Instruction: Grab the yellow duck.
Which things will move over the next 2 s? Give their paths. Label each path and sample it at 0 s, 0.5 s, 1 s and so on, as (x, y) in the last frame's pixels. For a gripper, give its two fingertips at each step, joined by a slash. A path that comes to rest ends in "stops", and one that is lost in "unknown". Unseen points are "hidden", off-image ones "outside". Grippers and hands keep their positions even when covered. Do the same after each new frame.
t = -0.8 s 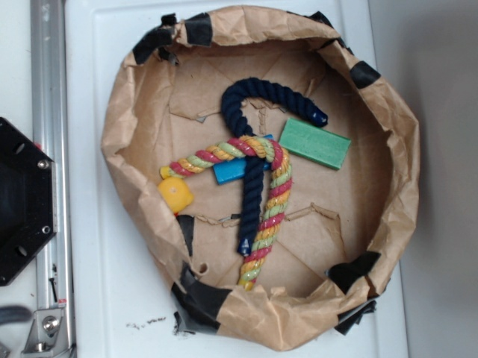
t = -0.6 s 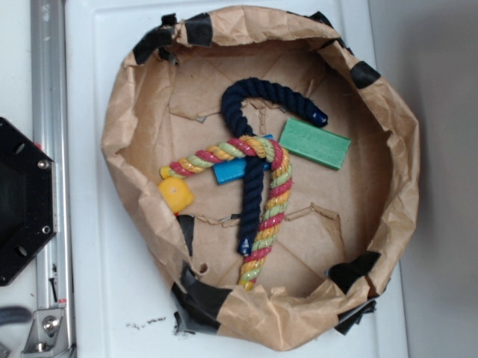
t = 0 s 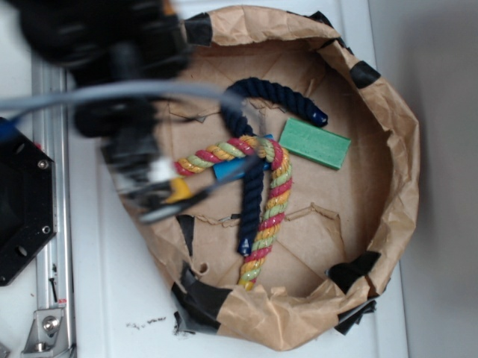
robot's right gripper: (130, 77)/(156, 163) (199, 136)/(219, 200) (173, 174)/(180, 229) (205, 189)/(208, 238) (231, 188)/(238, 244)

